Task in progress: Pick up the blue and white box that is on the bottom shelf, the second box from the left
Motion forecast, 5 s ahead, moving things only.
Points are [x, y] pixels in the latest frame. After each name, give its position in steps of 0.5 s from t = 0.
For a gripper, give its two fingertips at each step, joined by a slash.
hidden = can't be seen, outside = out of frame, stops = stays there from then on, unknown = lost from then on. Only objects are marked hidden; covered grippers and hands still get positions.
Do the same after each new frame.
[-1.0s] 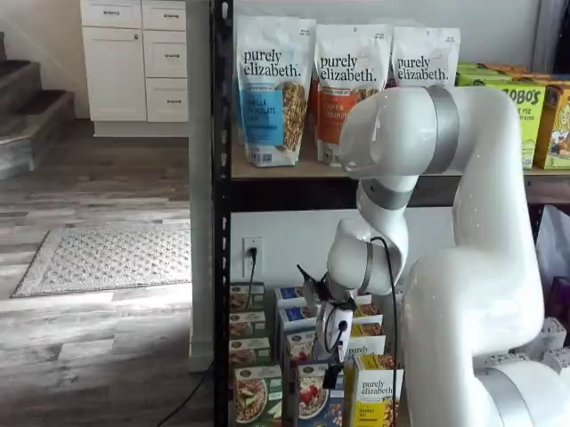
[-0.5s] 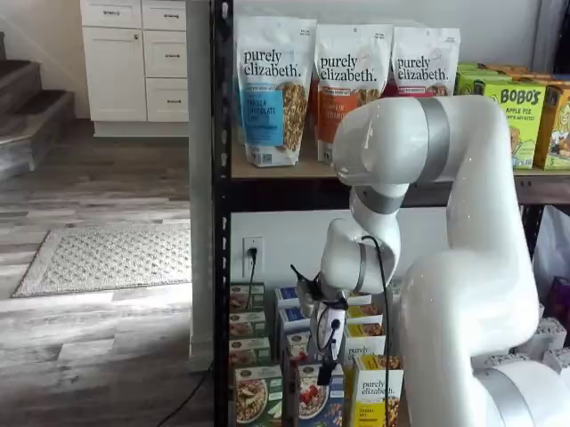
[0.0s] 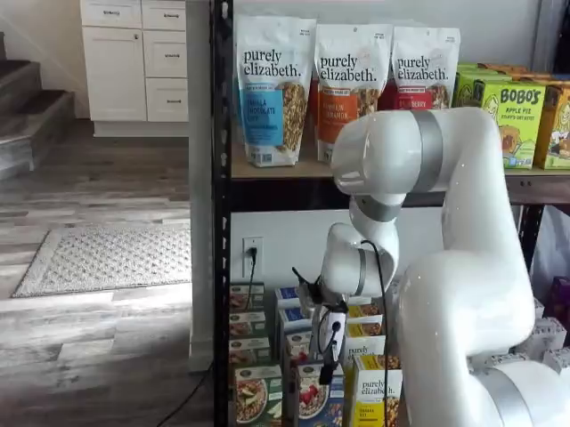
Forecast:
blue and white oatmeal box: [319, 405] [319, 405] [319, 405] [319, 405] [319, 405] [319, 405] [319, 405] [319, 405] [319, 405] [322, 408] [327, 417]
robot gripper: [325, 384]/[322, 366] [323, 386]/[320, 367] [321, 389]/[318, 371] [320, 392]/[317, 374] [322, 396]/[318, 378] [322, 399]/[318, 381] [320, 399]/[317, 383] [319, 398]/[316, 384] [318, 396]/[316, 386] [320, 399]/[318, 390] [324, 408]/[322, 398]

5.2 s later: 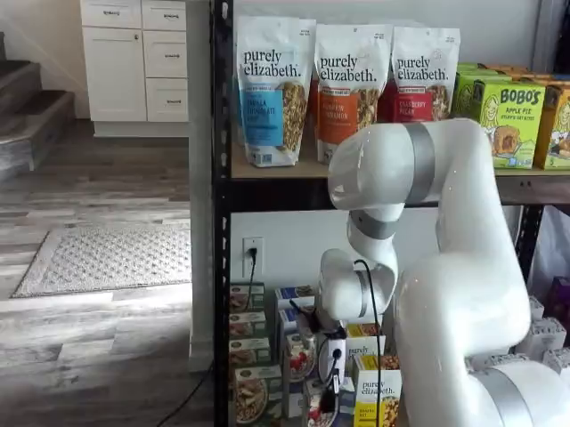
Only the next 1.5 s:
blue and white oatmeal box: [329, 420] [336, 424] [344, 423] [352, 415]
robot gripper: [326, 412]/[324, 401] [333, 417]/[331, 406] [342, 415]/[339, 404] [350, 405]/[348, 394]

